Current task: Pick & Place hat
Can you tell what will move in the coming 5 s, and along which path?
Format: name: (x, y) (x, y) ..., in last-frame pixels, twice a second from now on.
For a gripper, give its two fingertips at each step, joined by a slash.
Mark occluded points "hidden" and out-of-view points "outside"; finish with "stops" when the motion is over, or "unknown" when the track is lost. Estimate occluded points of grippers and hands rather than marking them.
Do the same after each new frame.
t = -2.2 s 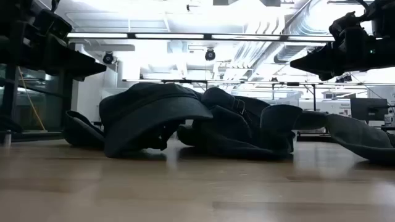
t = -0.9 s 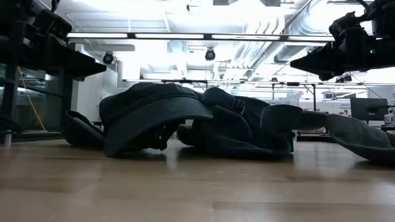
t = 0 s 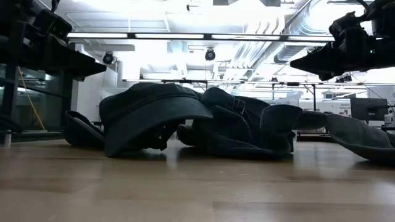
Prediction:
robot's right gripper: (290, 65)/(290, 65) (290, 65)/(290, 65) (290, 65)/(290, 65) (290, 64)/(290, 64) (289, 69)/(289, 69) (293, 43)/(291, 47) (302, 31)/(298, 38) (308, 58)/(303, 64) (341, 64)/(338, 74) outside outside

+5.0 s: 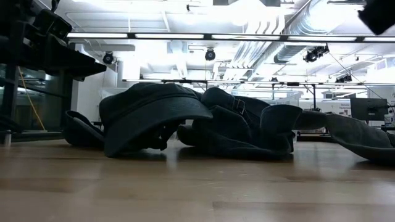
olive green cap: (374, 138) (374, 138) (374, 138) (375, 137) (375, 137) (379, 133) (375, 135) (370, 141) (372, 141) (377, 136) (374, 112)

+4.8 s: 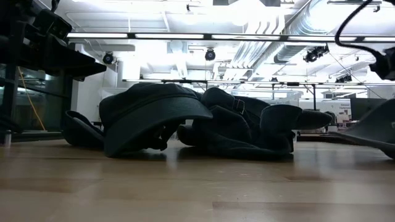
olive green cap: (383, 128) (361, 89) (336, 58) (291, 57) (264, 50) (266, 58) (264, 63) (262, 73) (256, 86) (248, 90) (251, 101)
navy cap with buckle: (243, 125) (234, 124) stops
dark teal flat-top cap: (153, 119) (146, 120) stops
grey cap: (241, 130) (228, 131) (223, 131) stops
robot's right gripper: outside (393, 67)/(394, 68) (349, 43)/(349, 44) (302, 44)/(302, 44) (274, 39)/(274, 39) (275, 47)/(275, 47) (271, 53)/(271, 53) (268, 64)/(268, 64) (262, 79)/(262, 79) (255, 84)/(254, 84) (261, 93)/(261, 93)

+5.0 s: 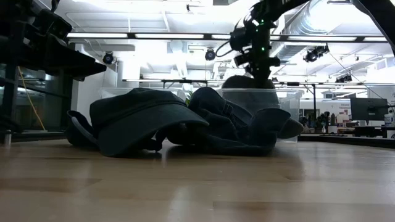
olive green cap: (251, 101) (255, 107) (259, 113) stops
robot's right gripper: (261, 93)/(261, 93) (266, 100)/(264, 99) (266, 97)/(264, 95) (263, 86)/(261, 85) (264, 78)/(260, 76) (259, 70)/(254, 72) (259, 60)/(252, 64) (258, 50)/(250, 54) (283, 30)/(269, 38) (318, 54)/(295, 59) (312, 100)/(283, 89)

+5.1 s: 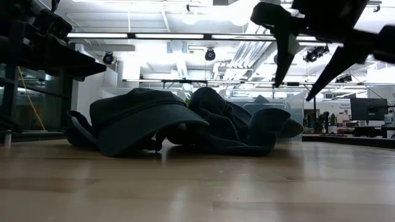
navy cap with buckle: (233, 123) (233, 123) (233, 123) (233, 123) (231, 124) (231, 124) (230, 124) (229, 123) (255, 121) (269, 103) (255, 83)
dark teal flat-top cap: (145, 121) (145, 121) (145, 121) (145, 121) (145, 121) (146, 122) (146, 122) (146, 122) (157, 124) (159, 128) (159, 129)
grey cap: (223, 131) (223, 131) (223, 131) (223, 131) (222, 131) (220, 131) (219, 131) (219, 131) (239, 133) (254, 134) (256, 134)
robot's right gripper: (305, 102)/(276, 89) (296, 115)/(269, 98) (286, 118)/(261, 99) (290, 125)/(263, 107) (279, 129)/(254, 113) (274, 123)/(259, 113) (268, 119)/(266, 118) (267, 114)/(267, 114) (295, 100)/(294, 100) (300, 79)/(300, 79) (277, 54)/(276, 54)

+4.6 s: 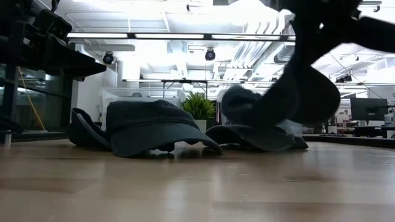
navy cap with buckle: (272, 99) (251, 80) (230, 60) (199, 47) (193, 51) (190, 45) (188, 46) (187, 47) (184, 48) (180, 52) (176, 56)
robot's left gripper: (105, 70)/(94, 63) (105, 70)/(94, 63) (105, 70)/(94, 63) (105, 70)/(94, 63) (105, 70)/(94, 63) (105, 70)/(94, 63) (107, 71)/(99, 64) (108, 71)/(100, 64) (111, 54)/(106, 54) (118, 39)/(115, 48) (128, 40)/(127, 53)
robot's right gripper: (296, 72)/(295, 72) (271, 50)/(271, 49) (239, 38)/(239, 37) (209, 30)/(209, 30) (202, 33)/(202, 33) (199, 29)/(199, 28) (199, 29)/(199, 28) (199, 28)/(199, 28) (195, 30)/(195, 30) (191, 31)/(191, 31) (187, 36)/(187, 35)

